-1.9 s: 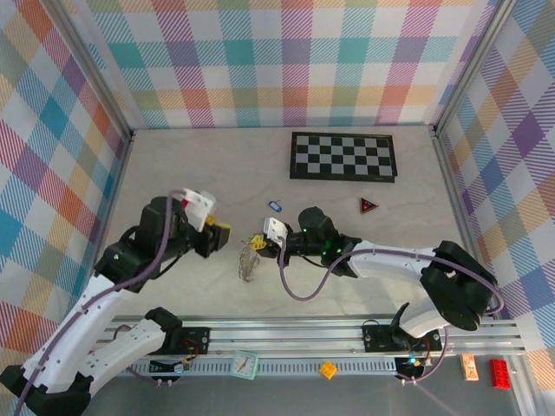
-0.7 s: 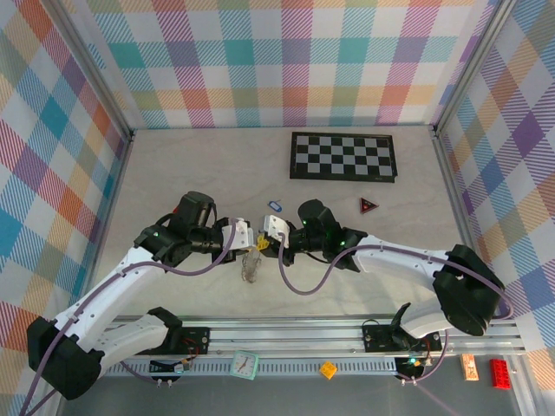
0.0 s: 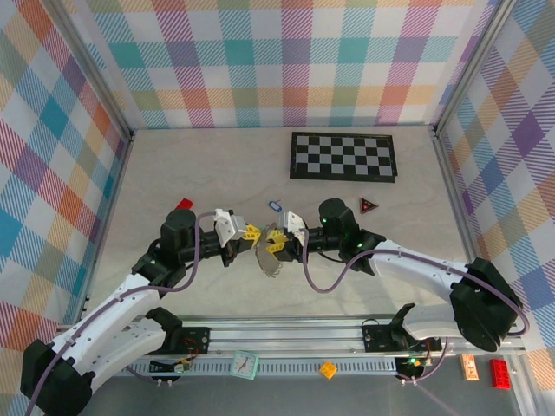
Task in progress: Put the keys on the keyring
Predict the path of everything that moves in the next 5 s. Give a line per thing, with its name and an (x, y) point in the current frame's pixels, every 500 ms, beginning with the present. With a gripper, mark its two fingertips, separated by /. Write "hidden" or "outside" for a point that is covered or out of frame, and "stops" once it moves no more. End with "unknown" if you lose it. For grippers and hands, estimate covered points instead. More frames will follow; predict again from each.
metal keyring plate: (269, 250) (269, 257) (269, 257) (270, 258) (269, 260) (269, 262) (267, 262) (263, 260) stops
robot's left gripper: (259, 233)/(259, 233) (261, 236)/(261, 236) (262, 238)/(262, 238) (263, 240)/(263, 240) (263, 241)/(263, 241) (264, 242)/(264, 242) (265, 243)/(265, 243) (263, 235)/(267, 246) (248, 227)/(255, 240) (245, 243)/(247, 248) (257, 252)/(257, 252)

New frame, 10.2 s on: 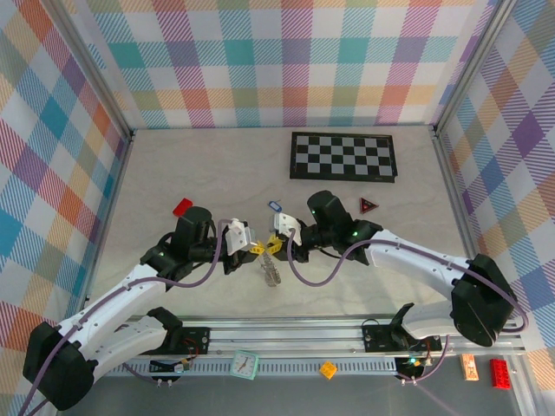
metal keyring plate: (269, 263) (268, 263) (268, 264) (268, 264) (267, 262) (267, 261) (267, 261) (267, 261) (268, 261) (268, 261) (259, 250)
robot's right gripper: (268, 252)/(268, 247) (267, 251)/(267, 251) (266, 253)/(266, 252) (266, 251)/(266, 251) (270, 254)/(270, 248) (276, 252)/(276, 245) (273, 252)/(273, 243) (270, 250)/(270, 248) (270, 249)/(270, 249) (270, 249)/(270, 249) (288, 230)/(293, 217)

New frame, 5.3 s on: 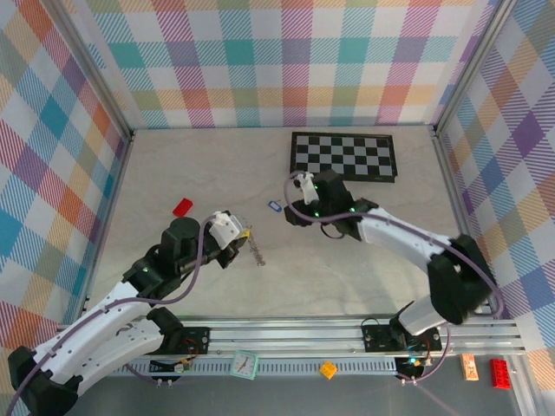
metal keyring plate: (253, 243) (231, 240) (228, 238) (232, 237) (238, 237) (246, 238) (252, 240) stops
key with blue tag: (275, 205) hidden (275, 205) hidden hidden hidden (300, 259) stops
robot's left gripper: (248, 230)/(248, 230) (221, 225)/(221, 225) (220, 226)/(220, 226) (225, 226)/(225, 226) (228, 225)/(228, 225) (241, 226)/(241, 226) (250, 229)/(250, 229) stops
robot's right gripper: (286, 212)/(294, 208) (269, 208)/(279, 207) (265, 202)/(275, 201) (272, 203)/(274, 203) (279, 209)/(279, 209) (305, 236)/(305, 236) (304, 251)/(304, 251) (298, 249)/(299, 249) stops

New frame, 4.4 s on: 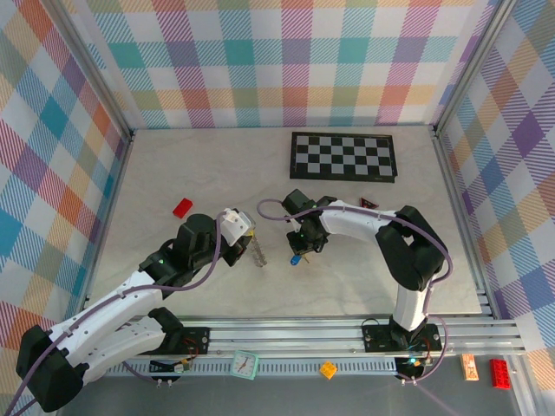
metal keyring plate: (254, 242) (255, 242) (255, 242) (255, 242) (255, 242) (255, 242) (255, 242) (255, 242) (255, 242) (258, 245) (262, 250)
robot's right gripper: (298, 251)/(301, 250) (299, 251)/(300, 251) (300, 252)/(301, 251) (299, 251)/(301, 250) (299, 251)/(301, 250) (299, 251)/(301, 250) (299, 251)/(301, 250) (299, 251)/(301, 251) (299, 251)/(301, 251) (300, 249)/(300, 249) (298, 239)/(298, 239)

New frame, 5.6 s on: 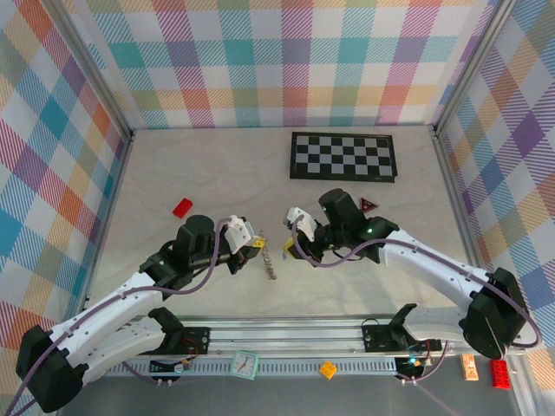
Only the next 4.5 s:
key with blue tag: (284, 253) (277, 250) (272, 247) (273, 246) (272, 246) (271, 247) (275, 244) (274, 244) stops
robot's right gripper: (285, 250)/(285, 250) (278, 248)/(278, 248) (272, 242)/(272, 242) stops

